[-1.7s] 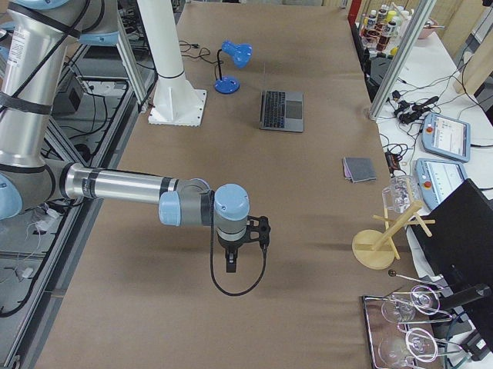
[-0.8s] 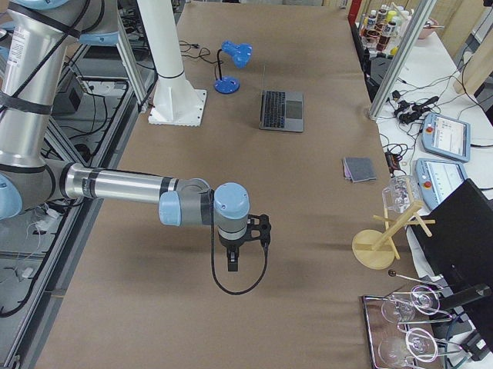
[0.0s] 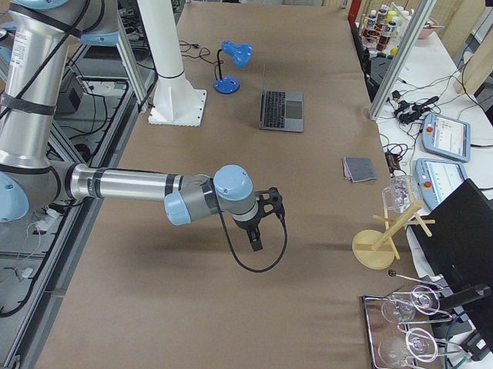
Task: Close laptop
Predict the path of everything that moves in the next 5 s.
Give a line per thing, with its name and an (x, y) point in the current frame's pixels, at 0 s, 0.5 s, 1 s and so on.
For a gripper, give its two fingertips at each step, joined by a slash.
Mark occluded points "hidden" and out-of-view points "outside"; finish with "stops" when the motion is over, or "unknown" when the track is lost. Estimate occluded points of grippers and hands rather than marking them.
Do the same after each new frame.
robot's left gripper: outside outside outside (289, 9)/(284, 10) (278, 22)/(274, 22) (265, 34)/(264, 34) (258, 43)/(258, 43) (257, 52)/(257, 52) (258, 57)/(258, 57) stops
robot's right gripper: (251, 220)/(258, 245) (254, 204)/(262, 229) (256, 185)/(262, 210) (256, 157)/(257, 179) (245, 131)/(244, 149) (233, 121)/(233, 122) (232, 103)/(232, 103) (235, 92)/(235, 92) (238, 89)/(238, 89) (247, 91)/(247, 91) (254, 92)/(254, 92)

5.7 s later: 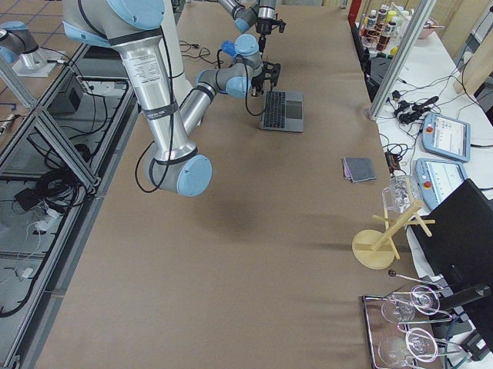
robot's left gripper: (258, 64)/(258, 64) (262, 67)/(262, 67) (271, 71)/(271, 71) (281, 70)/(281, 70) (289, 73)/(289, 73) (295, 78)/(295, 78) (298, 86)/(298, 86) (297, 92)/(297, 92) (297, 92)/(297, 92) (296, 77)/(296, 78) (299, 43)/(297, 48)
robot's right gripper: (261, 93)/(261, 93) (270, 96)/(270, 96) (276, 100)/(276, 100) (279, 103)/(279, 103) (284, 107)/(284, 107) (288, 113)/(288, 113) (292, 119)/(292, 119) (294, 124)/(294, 124) (295, 122)/(295, 122) (299, 126)/(298, 128) (297, 143)/(296, 154)

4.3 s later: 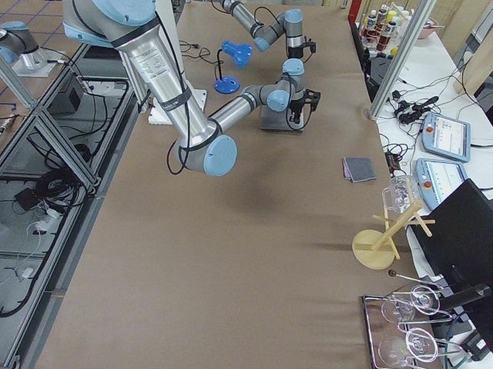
robot's left gripper: (296, 85)/(296, 86) (298, 55)/(297, 59) (299, 23)/(294, 30) outside/(289, 7) outside outside outside outside outside stops
robot's right gripper: (297, 123)/(297, 123) (300, 134)/(298, 142) (287, 170)/(287, 187) (267, 213)/(271, 235) (240, 241)/(244, 267) (231, 252)/(234, 279) (234, 240)/(236, 267) (235, 231)/(235, 258) (231, 233)/(231, 260) stops

